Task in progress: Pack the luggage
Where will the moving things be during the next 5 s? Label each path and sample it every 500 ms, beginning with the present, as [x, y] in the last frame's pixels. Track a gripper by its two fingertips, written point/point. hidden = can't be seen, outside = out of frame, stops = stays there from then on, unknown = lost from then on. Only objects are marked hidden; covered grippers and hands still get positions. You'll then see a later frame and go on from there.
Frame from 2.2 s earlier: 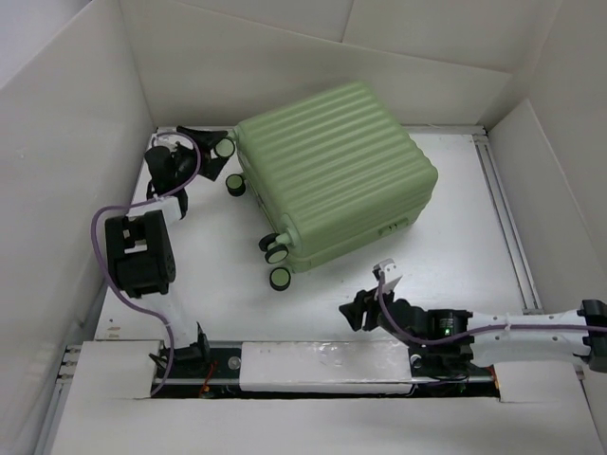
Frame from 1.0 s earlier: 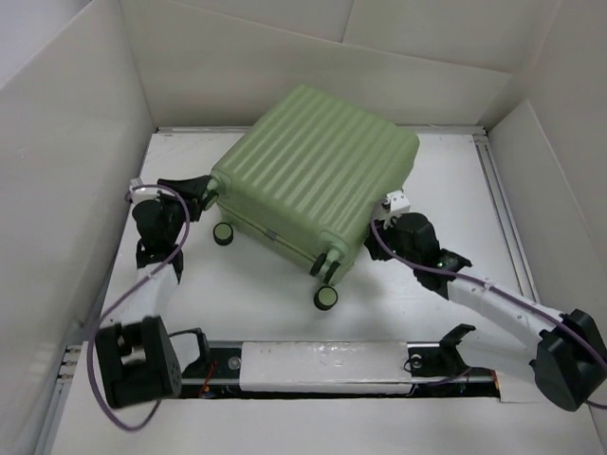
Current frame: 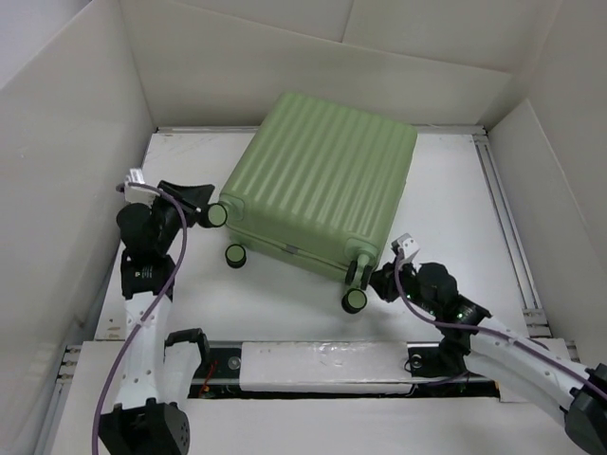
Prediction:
green ribbed suitcase: [321, 190] [321, 190] [319, 189] [318, 188] [315, 187] [315, 187] [314, 186] [313, 186] [314, 185] [312, 177] [312, 174]
robot's left gripper: [206, 190]/[210, 186] [205, 191]/[222, 187] [216, 188]/[235, 185] [285, 197]/[307, 203] [325, 273]/[356, 288] [336, 260]/[363, 268] [338, 260]/[362, 268] [331, 259]/[355, 268] [339, 262]/[361, 270] [325, 250]/[348, 257] [304, 214]/[324, 218]
robot's right gripper: [365, 276]/[368, 274] [372, 274]/[380, 270] [371, 270]/[381, 265] [366, 268]/[372, 265] [363, 268]/[370, 263] [366, 264]/[366, 264] [366, 267]/[366, 267] [364, 274]/[364, 274] [346, 285]/[346, 285] [319, 269]/[319, 269] [316, 306]/[332, 301]

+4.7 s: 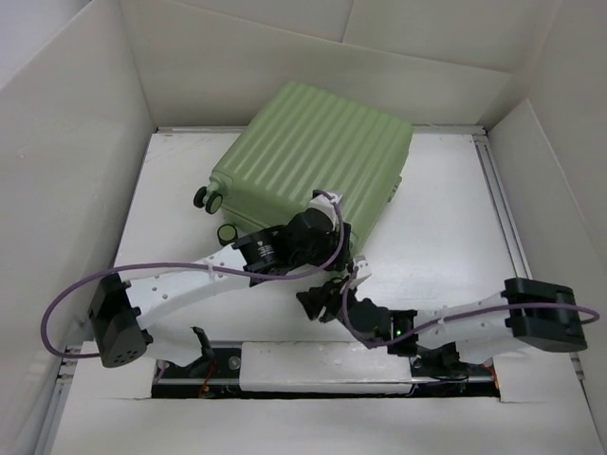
robot's left gripper: [328, 247]/[350, 254] [291, 228]/[300, 230] [308, 265]/[327, 272] [319, 267]/[337, 273] [328, 269]/[338, 273] [333, 255]/[335, 256] [324, 262]/[336, 266] [330, 263]/[346, 269] [343, 257]/[346, 258] [331, 249]/[334, 249] [328, 254]/[342, 258]
robot's right gripper: [299, 290]/[310, 287] [327, 308]/[348, 302] [329, 280]/[360, 276] [327, 254]/[360, 253] [323, 247]/[354, 247] [330, 240]/[347, 244] stops

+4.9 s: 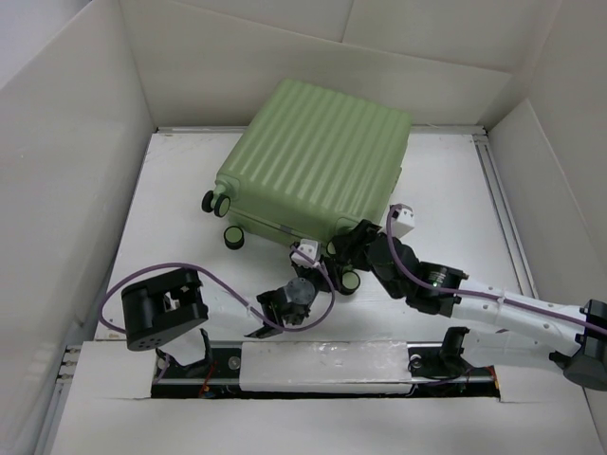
green ribbed suitcase: [313, 172] [314, 172] [314, 171] [315, 173] [319, 180] [333, 190] [338, 191] [339, 191] [340, 191] [345, 191] [347, 191]
robot's left gripper: [325, 254]/[343, 258] [330, 254]/[345, 258] [342, 253]/[347, 254] [324, 248]/[326, 248] [310, 249]/[312, 249] [300, 250]/[327, 251] [250, 252]/[283, 244] [241, 256]/[277, 249] [251, 259]/[289, 255] [267, 261]/[304, 259] [278, 266]/[315, 268]
robot's right gripper: [334, 239]/[350, 243] [334, 239]/[350, 243] [337, 237]/[353, 241] [340, 239]/[355, 244] [353, 249]/[367, 253] [410, 253]/[421, 259] [403, 243]/[430, 249] [361, 249]/[377, 243] [360, 285]/[373, 279] [370, 273]/[384, 273] [367, 276]/[382, 274]

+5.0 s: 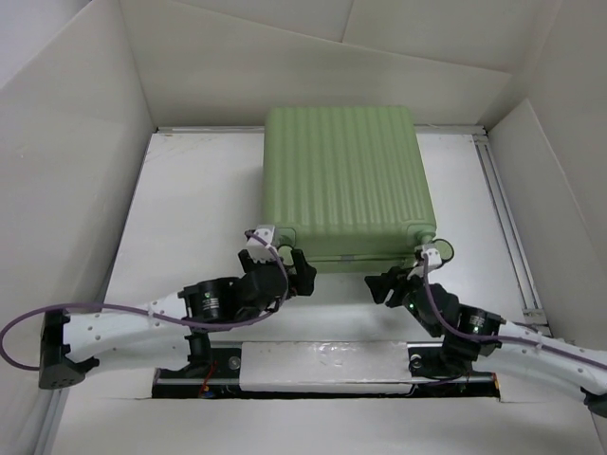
green ribbed suitcase: [347, 191] [346, 191] [348, 175] [348, 175] [348, 175] [348, 175] [348, 175] [349, 173] stops
robot's left gripper: [278, 267]/[315, 269] [293, 222]/[318, 234] [288, 187]/[320, 183] [263, 249]/[294, 249] [279, 252]/[309, 255] [285, 249]/[315, 254] [285, 246]/[316, 250] [288, 245]/[316, 248] [295, 240]/[317, 242] [319, 244]/[339, 248] [304, 241]/[320, 242]
robot's right gripper: [366, 277]/[381, 274] [344, 258]/[359, 253] [357, 237]/[371, 233] [366, 236]/[374, 234] [405, 250]/[416, 253] [414, 230]/[430, 236] [408, 228]/[416, 229] [410, 228]/[411, 228] [403, 236]/[403, 236] [334, 251]/[334, 251] [269, 264]/[269, 264]

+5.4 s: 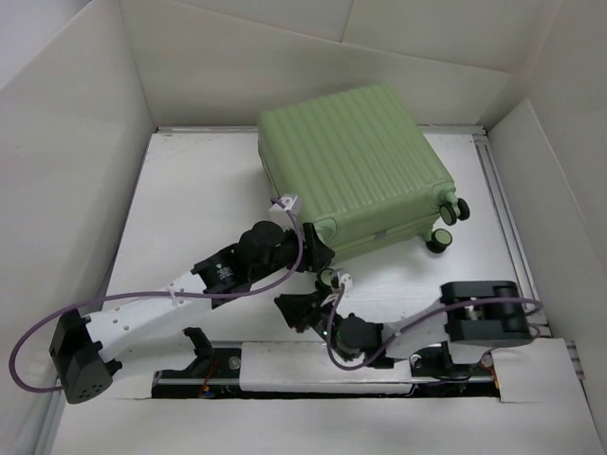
green ribbed suitcase: [354, 174] [352, 177] [352, 178] [362, 174] [373, 170] stops
robot's left gripper: [317, 248]/[333, 251] [277, 253]/[290, 254] [281, 258]/[293, 258] [306, 284]/[316, 286] [309, 275]/[318, 277] [297, 274]/[307, 275] [293, 273]/[305, 274] [323, 249]/[346, 253] [339, 225]/[364, 228] [323, 209]/[343, 209] [313, 274]/[328, 278]
robot's right gripper: [275, 295]/[279, 293] [323, 291]/[345, 287] [302, 260]/[336, 249] [325, 244]/[341, 240] [381, 236]/[408, 231] [378, 253]/[378, 253] [364, 269]/[374, 265] [359, 258]/[367, 255] [353, 260]/[353, 260] [296, 275]/[296, 275] [327, 268]/[348, 266]

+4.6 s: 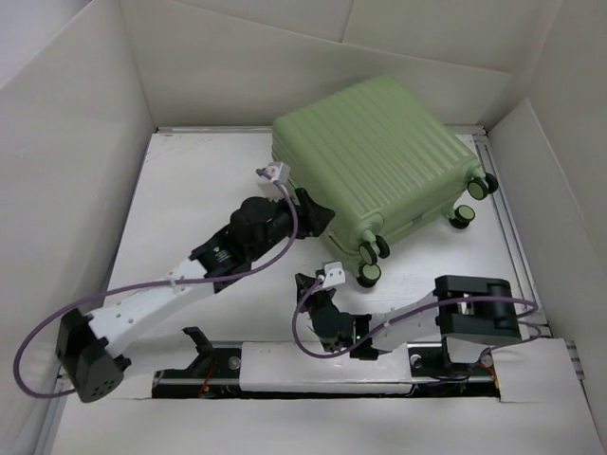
green ribbed suitcase: [373, 173] [373, 173] [373, 173] [373, 173] [373, 173] [373, 173] [373, 174] [373, 175] [367, 181] [361, 186] [358, 189]
robot's left gripper: [316, 211]/[332, 212] [323, 284]/[340, 289] [339, 263]/[361, 266] [342, 256]/[356, 257] [349, 257]/[355, 257] [348, 258]/[351, 258] [329, 251]/[331, 251] [275, 224]/[277, 223] [251, 245]/[278, 237] [242, 248]/[265, 246] [242, 248]/[267, 248]
robot's right gripper: [297, 273]/[297, 272] [342, 260]/[367, 259] [363, 251]/[394, 248] [367, 252]/[399, 245] [364, 244]/[394, 233] [360, 243]/[379, 235] [359, 244]/[378, 237] [359, 246]/[375, 239] [324, 261]/[340, 252] [339, 252]/[367, 229] [411, 239]/[443, 236]

